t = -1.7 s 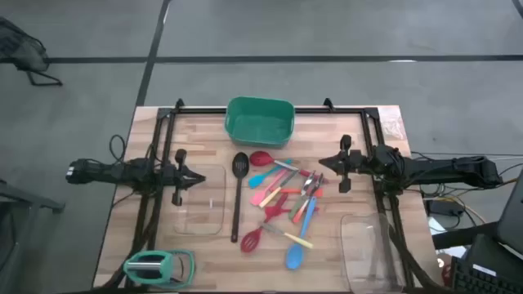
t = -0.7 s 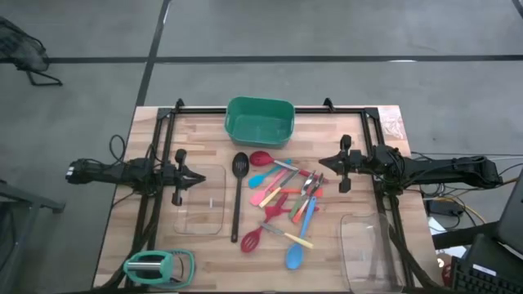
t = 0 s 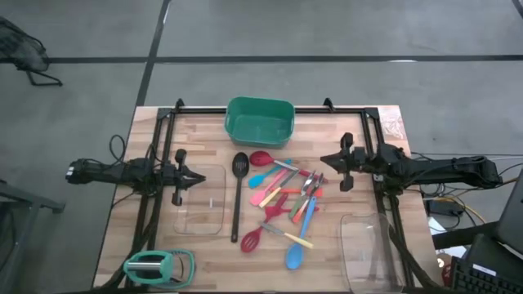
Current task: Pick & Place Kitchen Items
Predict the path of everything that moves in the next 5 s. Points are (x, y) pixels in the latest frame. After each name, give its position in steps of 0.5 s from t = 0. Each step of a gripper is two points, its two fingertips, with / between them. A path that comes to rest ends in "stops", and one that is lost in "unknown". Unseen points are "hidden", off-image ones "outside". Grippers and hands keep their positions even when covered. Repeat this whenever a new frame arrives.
robot's right gripper: (320, 158)/(320, 158) (325, 169)/(325, 169) (299, 185)/(299, 185) (282, 215)/(283, 207) (280, 239)/(283, 227) (285, 242)/(289, 232) (287, 239)/(290, 230) (284, 239)/(288, 230) (287, 236)/(290, 230) (286, 236)/(287, 234) (296, 237)/(297, 235)

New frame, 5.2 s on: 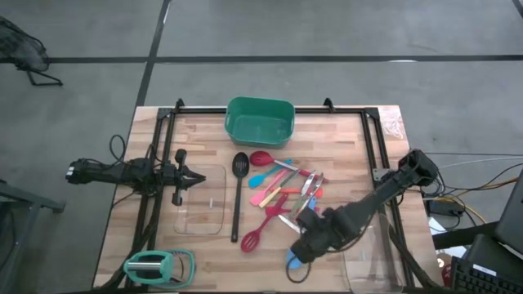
yellow-handled knife: (303, 234) (323, 247) (351, 247) (372, 245) (369, 251) (364, 253) (363, 250) hidden hidden (363, 250) (363, 250)
robot's right gripper: (306, 239)/(308, 237) (327, 254)/(329, 252) (354, 252)/(357, 250) (371, 248)/(374, 247) (366, 253)/(368, 251) (365, 258)/(369, 256) (364, 256)/(366, 255) (339, 240)/(344, 236) (321, 221)/(324, 211) (307, 206)/(309, 196) (302, 201)/(303, 189)

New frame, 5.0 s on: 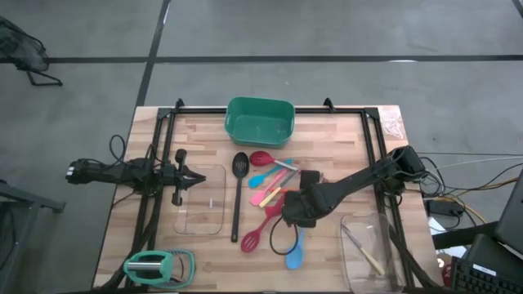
orange-handled knife: (309, 198) (309, 198) (309, 198) (310, 199) (311, 201) (312, 202) (312, 203) (311, 205) hidden (309, 192) (324, 200)
robot's right gripper: (302, 201)/(303, 189) (300, 202)/(301, 189) (301, 208)/(301, 196) (302, 213)/(302, 201) (303, 214)/(302, 204) (302, 213)/(302, 209) (301, 214)/(301, 211) (299, 210)/(299, 208) (293, 199)/(293, 196) (294, 188)/(295, 186) (307, 190)/(308, 188)

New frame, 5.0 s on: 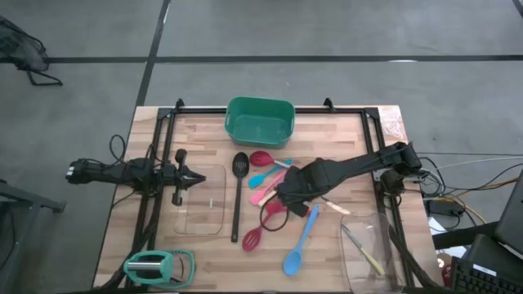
orange-handled knife: (324, 200) (335, 228) (346, 253) hidden hidden hidden hidden hidden hidden (359, 253) (359, 253)
robot's right gripper: (307, 190)/(308, 188) (316, 214)/(318, 212) (335, 240)/(337, 238) (359, 249)/(361, 248) (360, 246)/(362, 245) (357, 245)/(360, 244) (362, 246)/(362, 246) (355, 239)/(356, 238) (311, 215)/(311, 215) (293, 201)/(293, 195) (301, 208)/(298, 197)

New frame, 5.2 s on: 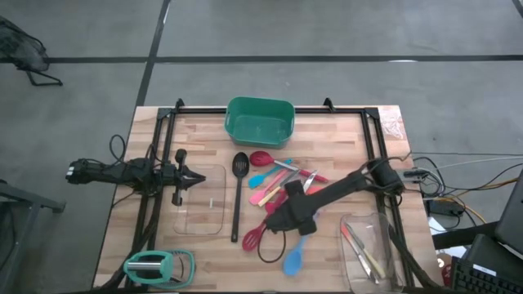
green-handled knife: (302, 194) (302, 194) (302, 194) (297, 194) (292, 194) (288, 193) (287, 192) hidden hidden hidden (344, 255)
robot's right gripper: (302, 209)/(298, 198) (302, 207)/(297, 199) (301, 206)/(297, 198) (298, 204)/(296, 202) (296, 199)/(295, 197) (288, 197)/(288, 196) (289, 203)/(290, 201) (293, 212)/(294, 211) (299, 223)/(300, 221) (308, 229)/(309, 228) (330, 248)/(332, 247)

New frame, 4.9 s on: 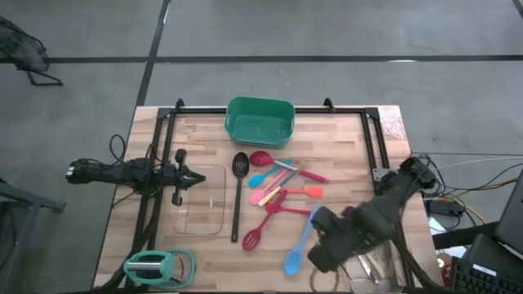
green-handled knife: (341, 253) (356, 263) hidden hidden hidden (356, 260) stops
robot's right gripper: (326, 244)/(327, 242) (349, 252)/(350, 251) (365, 240)/(367, 239) (362, 241)/(364, 240) (360, 241)/(361, 240) (357, 243)/(359, 242) (356, 248)/(360, 245) (346, 256)/(348, 254) (300, 227)/(301, 224) (284, 209)/(285, 203) (276, 198)/(277, 189)

